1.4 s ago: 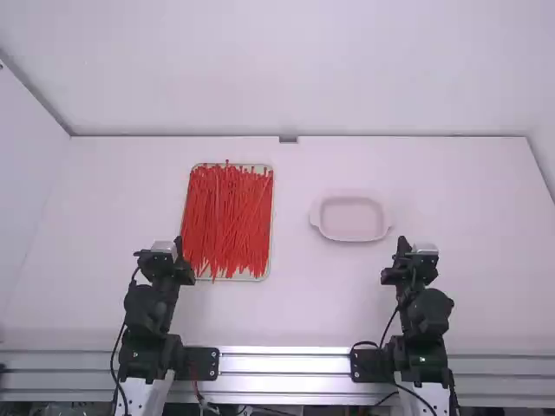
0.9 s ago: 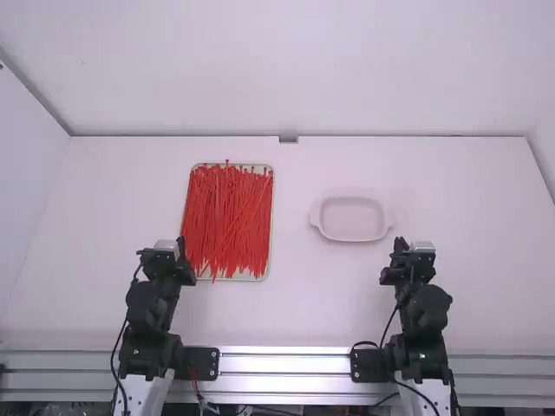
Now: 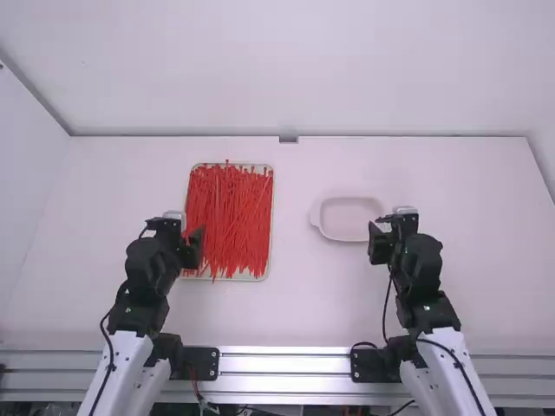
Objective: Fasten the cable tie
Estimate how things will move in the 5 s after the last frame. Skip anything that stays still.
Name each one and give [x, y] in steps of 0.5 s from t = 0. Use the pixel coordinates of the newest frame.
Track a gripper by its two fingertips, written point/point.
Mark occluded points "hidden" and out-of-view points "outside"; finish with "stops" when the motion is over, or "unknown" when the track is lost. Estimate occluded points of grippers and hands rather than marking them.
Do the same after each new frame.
robot's left gripper: [183, 226]/[202, 228] [189, 219]/[217, 222] [188, 209]/[221, 210] [185, 191]/[220, 191] [191, 180]/[224, 178] [195, 174]/[227, 172] [195, 178]/[226, 175] [198, 174]/[229, 172] [205, 174]/[225, 173] [206, 173]/[224, 171] [207, 178]/[225, 177]
robot's right gripper: [370, 222]/[390, 220] [344, 219]/[373, 215] [336, 215]/[372, 214] [322, 213]/[356, 207] stops

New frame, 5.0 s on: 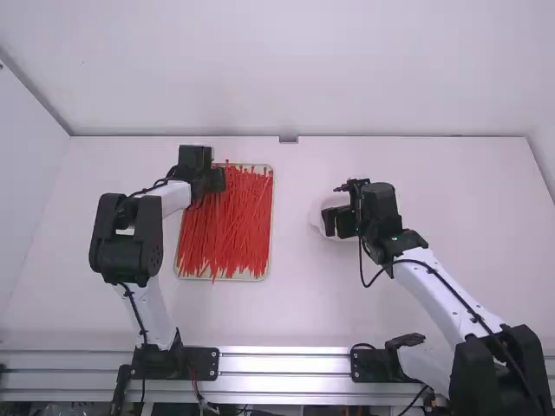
robot's left gripper: [207, 178]/[225, 177] [206, 183]/[225, 181] [203, 158]/[224, 157] [208, 173]/[225, 172] [209, 178]/[225, 176] [208, 177]/[226, 175] [208, 177]/[224, 175] [211, 178]/[223, 176] [213, 180]/[221, 178] [215, 181]/[219, 180] [215, 180]/[216, 180]

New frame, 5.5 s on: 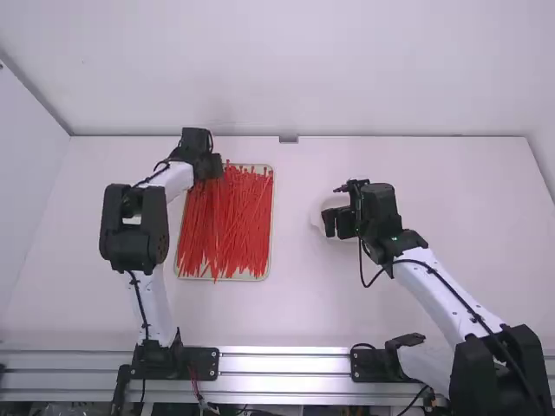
robot's left gripper: [213, 166]/[214, 166] [212, 168]/[213, 168] [214, 170]/[215, 170] [214, 173]/[215, 173] [215, 181]/[216, 181] [214, 181]/[216, 181] [214, 181]/[216, 181] [214, 181]/[216, 181] [215, 181]/[215, 181] [216, 181]/[217, 181] [214, 174]/[219, 173]

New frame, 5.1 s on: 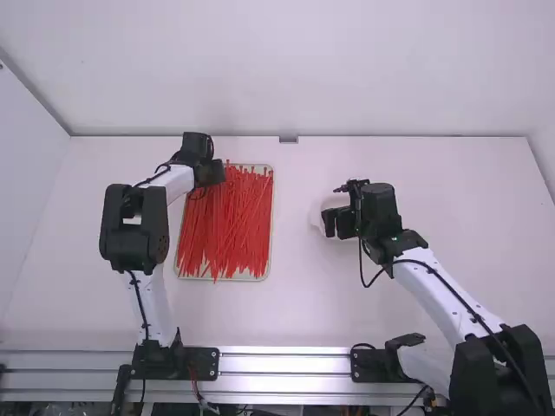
red cable tie: [206, 216] [206, 216] [206, 216] [206, 216] [206, 216] [206, 216] [206, 216] [204, 212] [202, 209] [202, 207] [213, 201]
robot's left gripper: [215, 173]/[219, 173] [217, 174]/[220, 173] [217, 176]/[221, 175] [217, 175]/[222, 174] [216, 174]/[220, 174] [216, 177]/[220, 176] [218, 176]/[218, 176] [219, 174]/[219, 174] [210, 162]/[210, 162] [203, 165]/[203, 165] [219, 167]/[219, 167]
robot's right gripper: [323, 213]/[356, 206] [323, 213]/[356, 206] [323, 213]/[357, 206] [323, 213]/[357, 206] [323, 213]/[356, 206] [323, 213]/[357, 206] [323, 213]/[357, 206] [323, 213]/[356, 205] [323, 213]/[356, 206] [322, 213]/[356, 206] [309, 204]/[340, 192]

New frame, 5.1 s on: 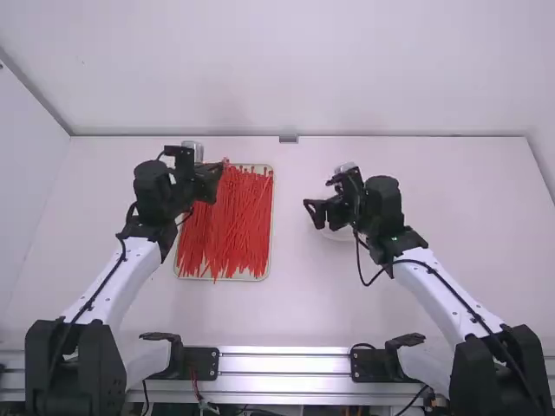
red cable tie: [216, 199] [237, 196] [258, 192] [272, 187] [279, 184] [285, 182] [291, 180] [309, 177] [316, 164] [297, 170] [295, 173]
robot's left gripper: [224, 165]/[224, 165] [241, 154]/[241, 154] [269, 163]/[269, 163] [290, 149]/[290, 149] [294, 149]/[294, 149] [297, 151]/[297, 151] [297, 150]/[297, 151] [269, 121]/[279, 151] [270, 103]/[281, 138] [282, 114]/[285, 149] [287, 138]/[280, 169]
robot's right gripper: [305, 201]/[335, 187] [287, 197]/[311, 171] [269, 208]/[287, 174] [268, 206]/[280, 183] [272, 202]/[283, 181] [273, 199]/[281, 185] [279, 190]/[279, 190] [305, 182]/[305, 182] [315, 163]/[315, 163] [291, 175]/[291, 175] [292, 176]/[292, 176]

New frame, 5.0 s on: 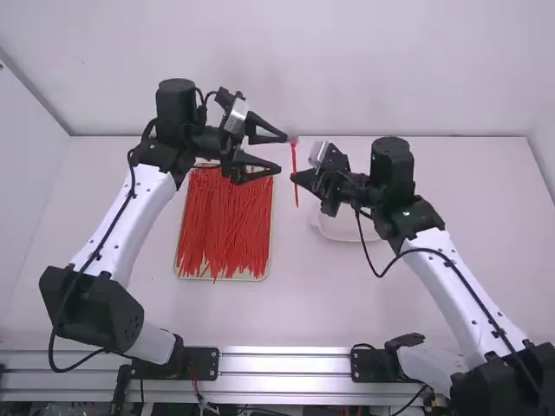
red cable tie: [295, 173] [299, 174] [300, 174] [301, 175] [301, 175] [301, 175] [302, 175] [302, 174] [302, 175] [304, 176] [273, 144]
robot's left gripper: [287, 138]/[280, 169] [311, 143]/[309, 161] [302, 136]/[301, 149] [303, 142]/[300, 153] [306, 147]/[306, 151] [307, 145]/[306, 149] [307, 147]/[306, 148] [307, 146]/[306, 149] [307, 146]/[306, 149] [311, 141]/[311, 141] [273, 103]/[273, 103]
robot's right gripper: [292, 176]/[292, 176] [289, 182]/[289, 182] [298, 180]/[298, 180] [296, 180]/[296, 180] [296, 178]/[296, 178] [297, 178]/[297, 178] [297, 178]/[297, 178] [297, 178]/[297, 178] [297, 176]/[297, 176] [292, 189]/[302, 163] [302, 192]/[320, 153]

